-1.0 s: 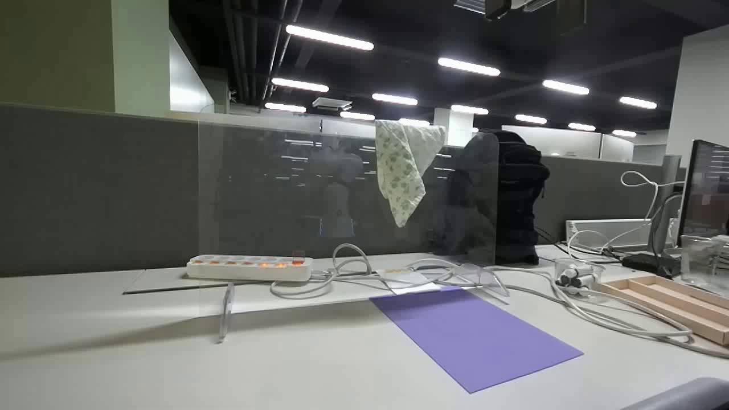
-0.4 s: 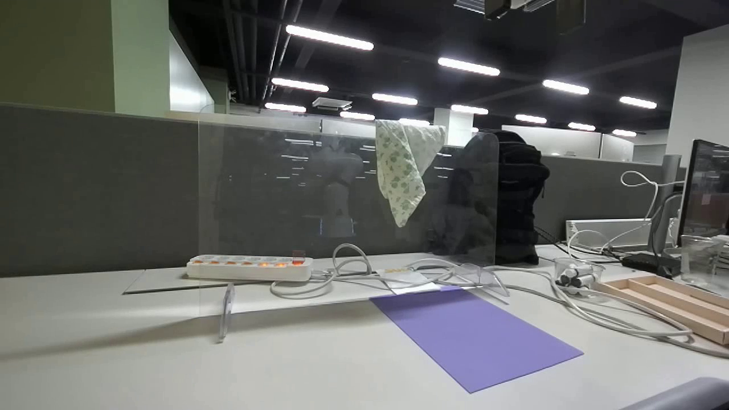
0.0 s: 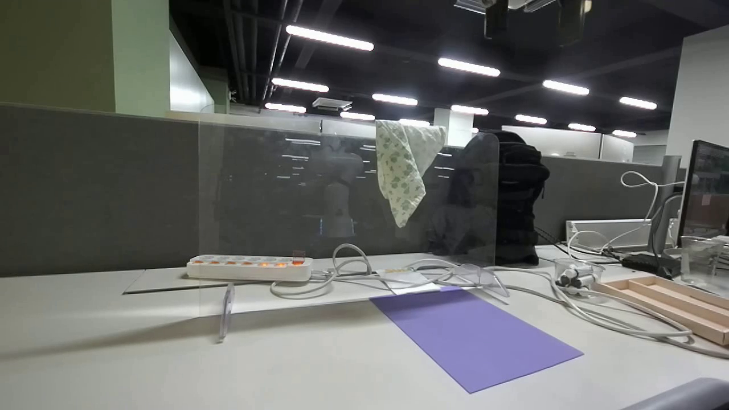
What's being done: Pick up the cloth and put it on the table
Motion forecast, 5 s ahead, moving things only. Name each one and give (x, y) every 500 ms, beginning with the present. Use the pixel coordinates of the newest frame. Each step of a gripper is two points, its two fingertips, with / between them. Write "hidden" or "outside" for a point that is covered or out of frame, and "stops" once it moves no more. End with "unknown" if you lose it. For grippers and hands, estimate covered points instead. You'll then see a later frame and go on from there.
black robot gripper: (491, 39)/(568, 48) (545, 79)/(614, 83) (530, 99)/(588, 113) (522, 108)/(586, 115) (498, 120)/(555, 123) (465, 132)/(510, 133) (432, 144)/(465, 143) (414, 152)/(438, 151) (409, 156)/(423, 157) (415, 161)/(420, 163) (412, 171)/(424, 172)

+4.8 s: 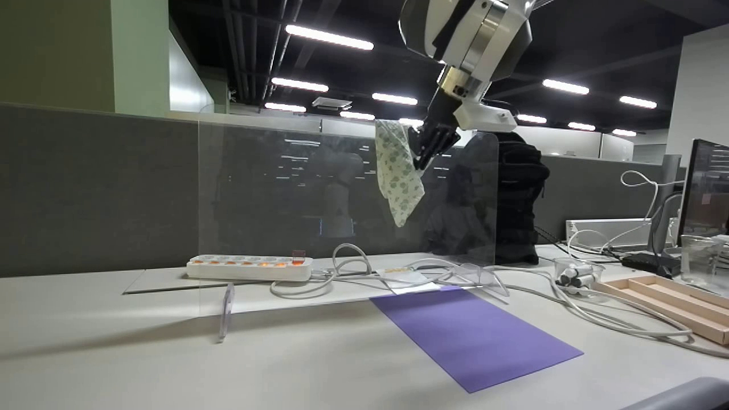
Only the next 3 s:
green patterned cloth: (406, 164) (403, 164) (402, 164) (401, 165) (402, 166) (414, 175) (436, 190)
black robot gripper: (416, 167)/(421, 169) (407, 177)/(427, 177) (398, 177)/(426, 177) (396, 179)/(415, 180) (398, 180)/(409, 181) (420, 189)/(425, 191) (444, 216)/(450, 218)

